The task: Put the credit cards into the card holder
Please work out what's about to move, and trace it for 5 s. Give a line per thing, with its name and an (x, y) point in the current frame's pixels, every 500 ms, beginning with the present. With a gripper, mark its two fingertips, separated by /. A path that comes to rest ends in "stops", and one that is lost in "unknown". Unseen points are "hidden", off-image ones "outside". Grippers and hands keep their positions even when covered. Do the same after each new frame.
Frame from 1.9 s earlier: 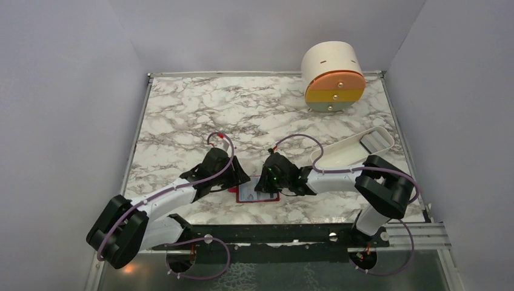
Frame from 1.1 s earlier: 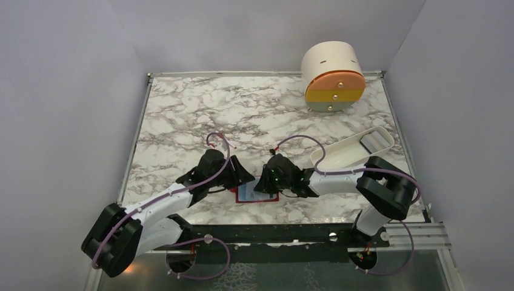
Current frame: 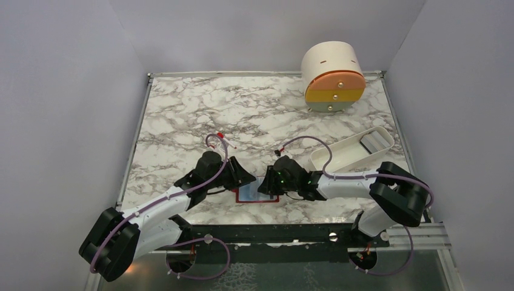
grey credit card with black stripe: (368, 145) (368, 145) (368, 145) hidden hidden (369, 149) (369, 148) (369, 148) (370, 147) (369, 141) (359, 137)
robot's left gripper: (250, 180)/(255, 178) (256, 183)/(261, 180) (261, 184)/(267, 182) (257, 180)/(269, 180) (249, 173)/(267, 176) (247, 172)/(265, 176) stops
robot's right gripper: (259, 189)/(263, 190) (269, 179)/(275, 178) (300, 147)/(310, 145) (337, 121)/(349, 119) (353, 134)/(366, 131) (361, 142)/(374, 138) (370, 142)/(381, 137) (372, 139)/(375, 138) (371, 140)/(372, 140) (373, 133)/(374, 133) (356, 123)/(357, 123)

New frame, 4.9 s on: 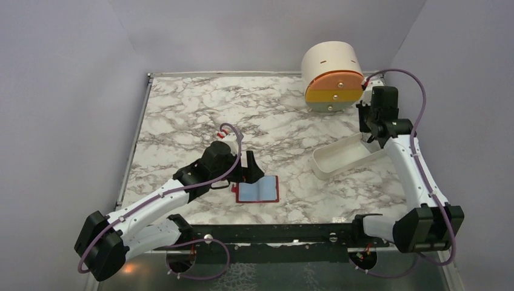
grey credit card with black stripe: (369, 137) (319, 141) (304, 150) (289, 159) (284, 163) (274, 170) (259, 176) (252, 183) (252, 189) stops
robot's left gripper: (245, 171)/(263, 173) (257, 174)/(271, 173) (268, 165)/(275, 162) (272, 163)/(278, 161) (276, 164)/(280, 162) (275, 167)/(275, 167) (253, 169)/(253, 169) (250, 181)/(250, 181) (251, 185)/(251, 185) stops
robot's right gripper: (364, 123)/(365, 123) (323, 137)/(324, 136) (300, 153)/(301, 153) (296, 156)/(296, 156) (291, 159)/(292, 159) (287, 160)/(289, 161) (280, 164)/(286, 165) (270, 181)/(277, 180) (276, 186)/(280, 185) stops

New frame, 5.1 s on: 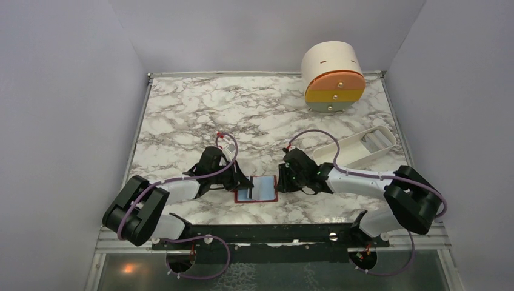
robot's right gripper: (277, 188)/(283, 187) (272, 186)/(278, 186) (270, 190)/(273, 190) (271, 193)/(273, 193) (272, 197)/(274, 198) (272, 198)/(274, 199) (272, 198)/(274, 198) (274, 197)/(276, 197) (270, 193)/(275, 194) (269, 194)/(275, 194) (267, 191)/(271, 191)

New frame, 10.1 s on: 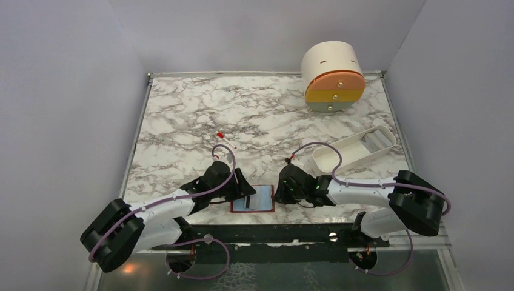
grey credit card with black stripe: (251, 198) (254, 198) (255, 197) (256, 197) (257, 196) (256, 195) (255, 195) (255, 195) (258, 194) (264, 193) (266, 193)
robot's left gripper: (246, 193)/(254, 191) (248, 194)/(255, 192) (255, 193)/(262, 191) (251, 191)/(261, 189) (251, 191)/(261, 190) (253, 190)/(263, 189) (251, 186)/(263, 186) (247, 190)/(260, 190) (252, 190)/(261, 189) (259, 188)/(267, 187) (258, 186)/(269, 185)
robot's right gripper: (274, 199)/(277, 199) (271, 199)/(273, 199) (270, 200)/(272, 200) (275, 197)/(278, 198) (273, 198)/(276, 199) (266, 195)/(269, 195) (269, 194)/(271, 194) (267, 194)/(270, 194) (267, 193)/(270, 193) (276, 184)/(281, 184) (285, 163)/(293, 162)

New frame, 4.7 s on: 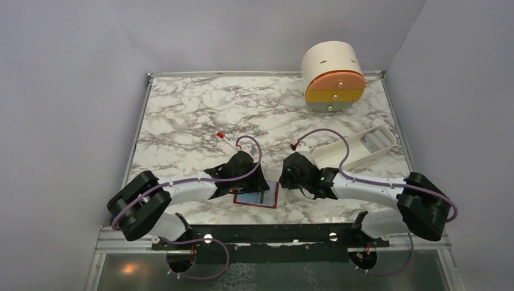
robot's left gripper: (260, 188)/(269, 187) (257, 180)/(269, 180) (243, 176)/(257, 177) (228, 179)/(243, 177) (227, 186)/(242, 183) (229, 188)/(243, 185) (231, 189)/(244, 186) (234, 190)/(246, 186) (235, 190)/(247, 187) (237, 192)/(249, 188) (241, 195)/(251, 192)
robot's right gripper: (280, 179)/(286, 179) (296, 145)/(306, 144) (339, 125)/(351, 124) (366, 132)/(380, 129) (365, 144)/(377, 139) (370, 141)/(377, 138) (372, 139)/(376, 138) (373, 138)/(375, 138) (372, 136)/(373, 135) (371, 134)/(372, 133) (367, 120)/(368, 120)

